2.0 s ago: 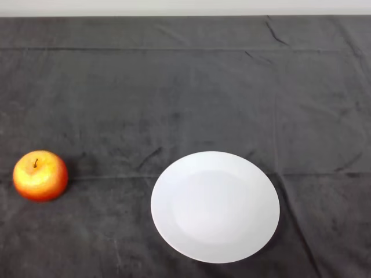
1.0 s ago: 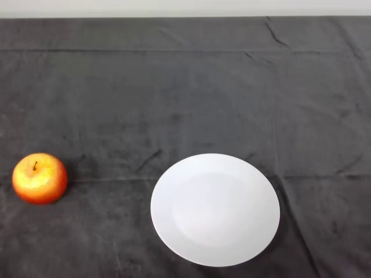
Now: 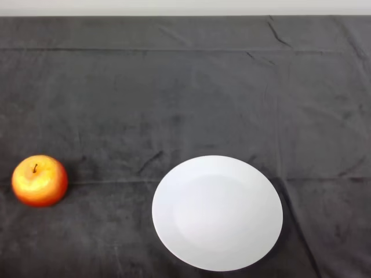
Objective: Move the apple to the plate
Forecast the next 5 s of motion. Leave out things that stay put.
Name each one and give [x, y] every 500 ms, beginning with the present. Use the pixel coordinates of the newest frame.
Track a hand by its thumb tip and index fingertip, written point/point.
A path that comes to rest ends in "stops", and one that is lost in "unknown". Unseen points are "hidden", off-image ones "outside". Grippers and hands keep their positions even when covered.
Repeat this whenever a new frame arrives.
red and yellow apple: [40, 179] [40, 179] [38, 182] [38, 177] [50, 178] [44, 188] [45, 193] [45, 186] [82, 133] [145, 149] [187, 159]
black robot hand: outside outside [46, 173]/[0, 78] [82, 182]/[32, 76] [96, 191]/[68, 81] [82, 218]/[74, 103] [80, 215]/[93, 175] [80, 209]/[92, 173] [118, 158]/[126, 121] [184, 171]/[188, 136] [223, 185]/[233, 150]

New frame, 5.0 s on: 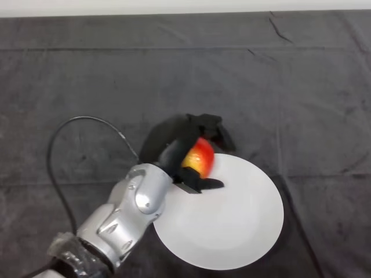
red and yellow apple: [187, 159] [205, 164] [210, 162] [237, 164] [255, 196] [219, 177] [216, 177] [243, 202] [228, 178] [224, 181] [242, 200]
black robot hand: [223, 185]/[233, 150] [238, 192]/[252, 158] [234, 200]/[251, 105] [206, 177]/[209, 58] [129, 117]/[71, 0] [56, 83]/[0, 0] outside outside outside outside outside

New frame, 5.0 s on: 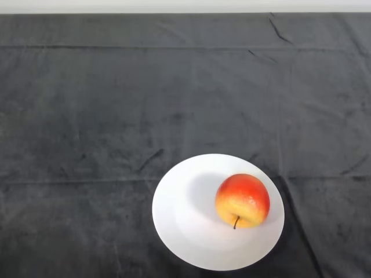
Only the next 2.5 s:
red and yellow apple: [242, 200] [223, 181] [232, 185] [233, 196] [234, 184] [236, 198]

